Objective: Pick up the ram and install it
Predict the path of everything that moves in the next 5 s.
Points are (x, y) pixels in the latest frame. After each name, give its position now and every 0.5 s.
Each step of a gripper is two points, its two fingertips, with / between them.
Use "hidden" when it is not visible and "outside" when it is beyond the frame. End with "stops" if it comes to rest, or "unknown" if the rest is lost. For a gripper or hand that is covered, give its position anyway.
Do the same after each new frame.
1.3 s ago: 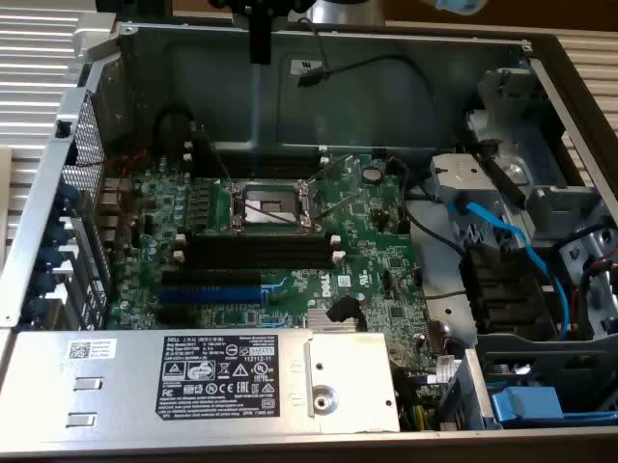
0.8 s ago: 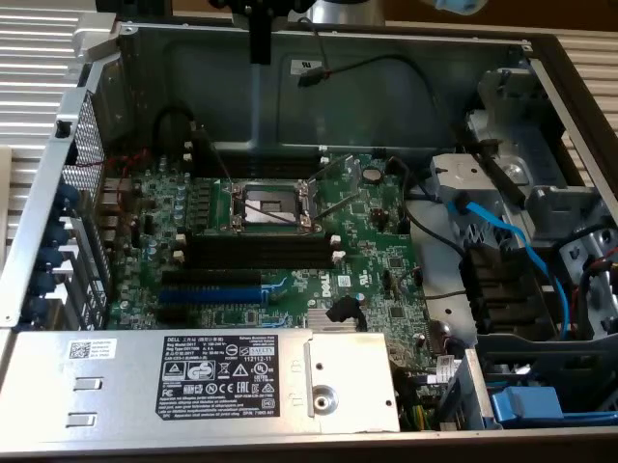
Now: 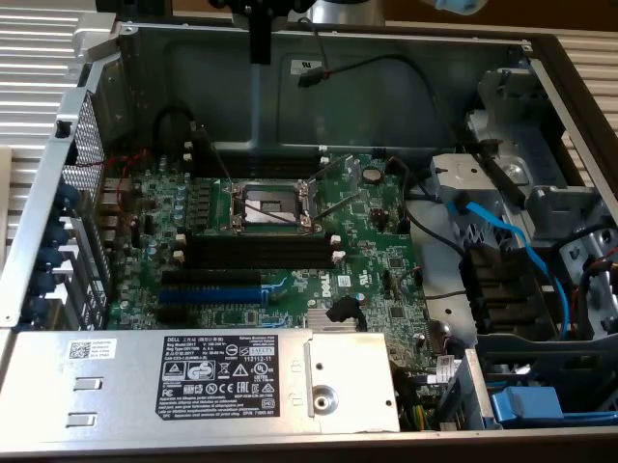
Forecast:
gripper: (263, 57)/(262, 57) (257, 48)/(257, 48) (229, 36)/(228, 36) (196, 29)/(196, 29) (162, 23)/(161, 23) (128, 21)/(128, 21) (93, 22)/(93, 22) (58, 25)/(57, 25) (24, 30)/(23, 30) outside outside

